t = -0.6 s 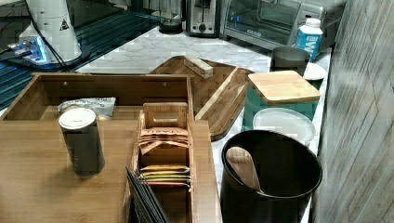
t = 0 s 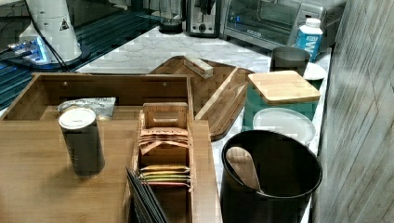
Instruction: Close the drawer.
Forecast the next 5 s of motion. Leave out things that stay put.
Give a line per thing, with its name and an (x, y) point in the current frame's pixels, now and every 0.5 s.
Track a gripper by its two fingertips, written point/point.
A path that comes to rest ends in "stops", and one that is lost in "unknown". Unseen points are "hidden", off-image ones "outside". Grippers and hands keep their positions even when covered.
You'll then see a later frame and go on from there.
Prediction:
wooden drawer: (103, 105) (103, 105) (103, 105) (103, 105) (103, 105) (103, 105) (103, 105) (100, 114) (94, 130) (87, 146) hidden
black robot gripper: (206, 15)/(204, 13) (200, 28)/(198, 27) (194, 42)/(193, 40) (182, 53)/(180, 51) (165, 62)/(164, 60) (148, 71)/(147, 69) (130, 79)/(128, 76) (122, 90)/(121, 87) (122, 103)/(121, 100) (122, 116)/(121, 113) (124, 123)/(122, 119)

